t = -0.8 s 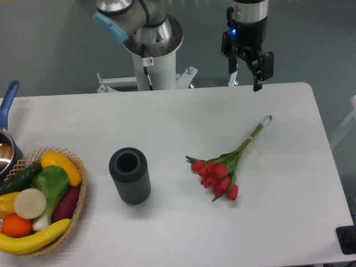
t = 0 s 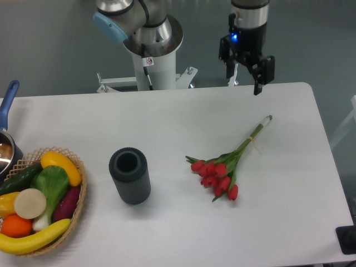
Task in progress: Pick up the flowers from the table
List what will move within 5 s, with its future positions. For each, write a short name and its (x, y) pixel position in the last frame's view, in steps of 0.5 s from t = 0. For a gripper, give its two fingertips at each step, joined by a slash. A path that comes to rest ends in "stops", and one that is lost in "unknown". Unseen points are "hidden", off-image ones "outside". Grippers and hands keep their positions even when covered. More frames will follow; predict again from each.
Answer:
red tulip bouquet: (227, 162) (227, 162) (227, 162) (227, 162) (227, 162) (227, 162) (227, 162) (227, 162) (231, 164) (234, 166) (235, 168)
gripper: (256, 92)/(231, 77) (261, 109)/(233, 95) (259, 131)/(231, 118) (256, 146)/(230, 132) (256, 151)/(232, 136) (255, 155)/(232, 139) (251, 157)/(228, 141) (247, 161)/(228, 148) (244, 159)/(233, 151) (245, 159)/(237, 154) (253, 162)/(244, 157)

